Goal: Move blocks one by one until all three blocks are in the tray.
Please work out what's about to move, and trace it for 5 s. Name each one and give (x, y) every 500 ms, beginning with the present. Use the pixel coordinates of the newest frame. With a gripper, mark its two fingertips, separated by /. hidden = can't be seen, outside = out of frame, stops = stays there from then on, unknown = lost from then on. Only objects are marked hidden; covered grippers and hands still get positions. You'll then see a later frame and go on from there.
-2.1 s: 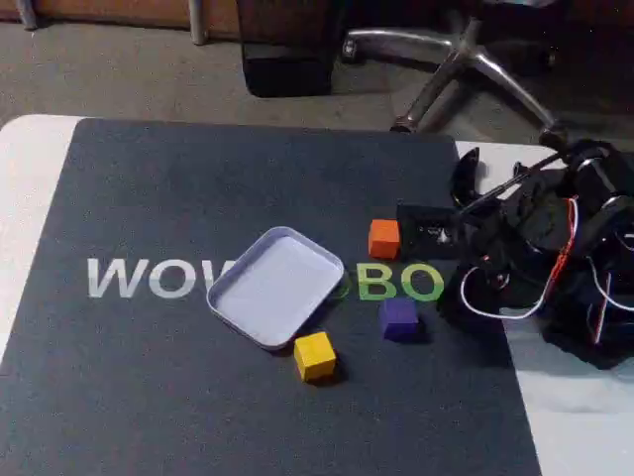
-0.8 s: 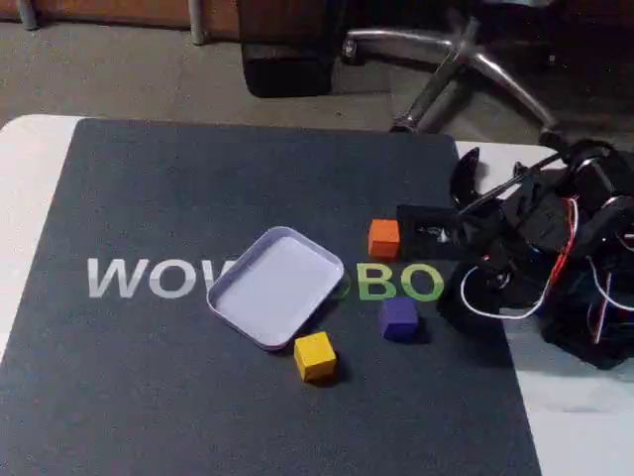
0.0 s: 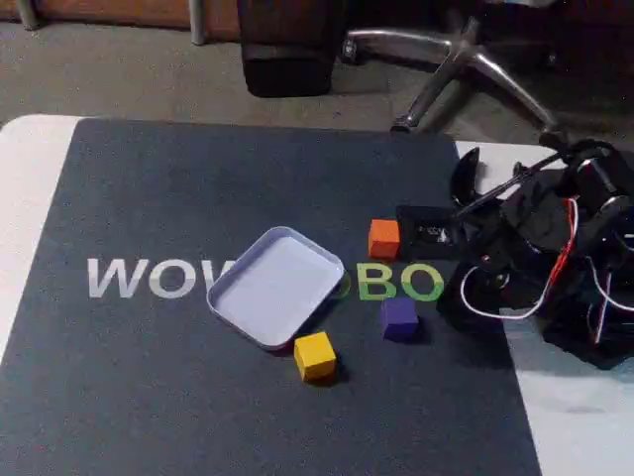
gripper: (438, 310)/(438, 311) (438, 310)/(438, 311) (438, 310)/(438, 311) (438, 310)/(438, 311) (438, 310)/(438, 311) (437, 304)/(438, 306) (412, 294)/(416, 307) (406, 292)/(418, 334) (400, 286)/(412, 332) (448, 263)/(469, 319) (449, 264)/(472, 321)

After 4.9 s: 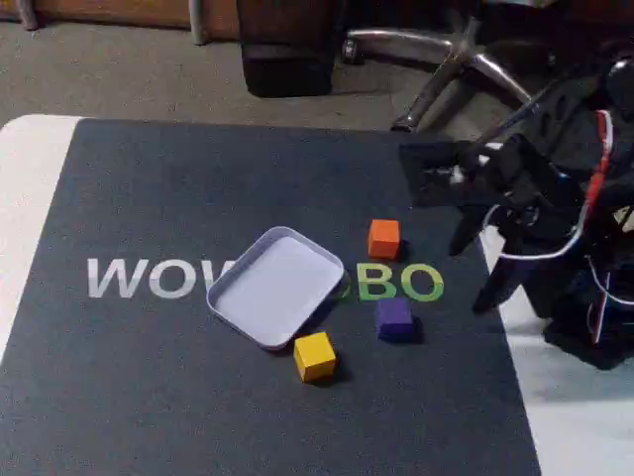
purple cube: (394, 319) (394, 319) (394, 319) (392, 317) (390, 313) (337, 276) (291, 270) (281, 283) (280, 292) stops
gripper: (451, 258)/(474, 314) (428, 274)/(442, 328) (403, 281)/(411, 332) (392, 289)/(400, 335) (377, 294)/(381, 318) (337, 265)/(335, 286) (281, 262)/(271, 280) (290, 261)/(278, 304) (321, 276)/(334, 326) (324, 304)/(343, 355) (313, 332)/(326, 382)

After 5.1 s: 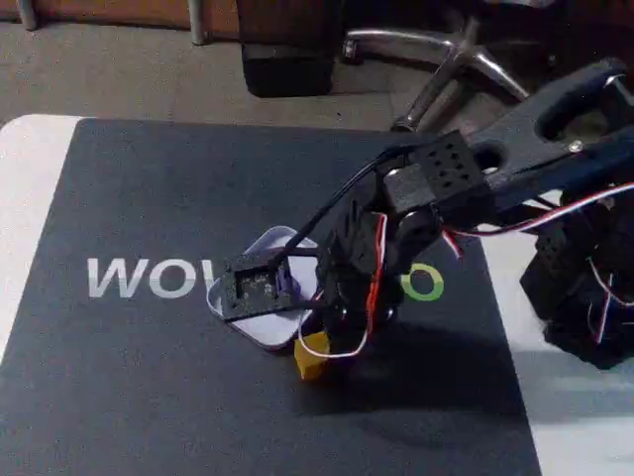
yellow cube: (315, 357) (309, 345) (300, 318) (275, 298) (270, 303) (264, 308) (260, 312) stops
gripper: (311, 334)/(323, 383) (302, 341)/(308, 366) (300, 306)/(303, 331) (265, 296)/(262, 319) (258, 297)/(253, 333) (281, 258)/(273, 301) (362, 196)/(357, 235) (374, 199)/(372, 235) (381, 213)/(385, 249) (375, 219)/(379, 253) (369, 223)/(370, 243)

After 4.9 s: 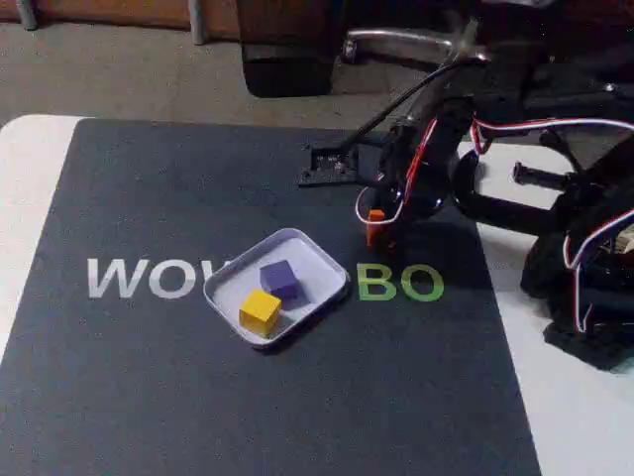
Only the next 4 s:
orange cube: (381, 230) (356, 241) (304, 237) (297, 245) (290, 253) stops
gripper: (369, 223)/(371, 246) (343, 234)/(341, 254) (298, 227)/(289, 244) (295, 227)/(286, 246) (299, 222)/(285, 252) (378, 237)/(379, 254) (436, 308)/(437, 309) (445, 326)/(446, 327) (444, 322)/(445, 324)

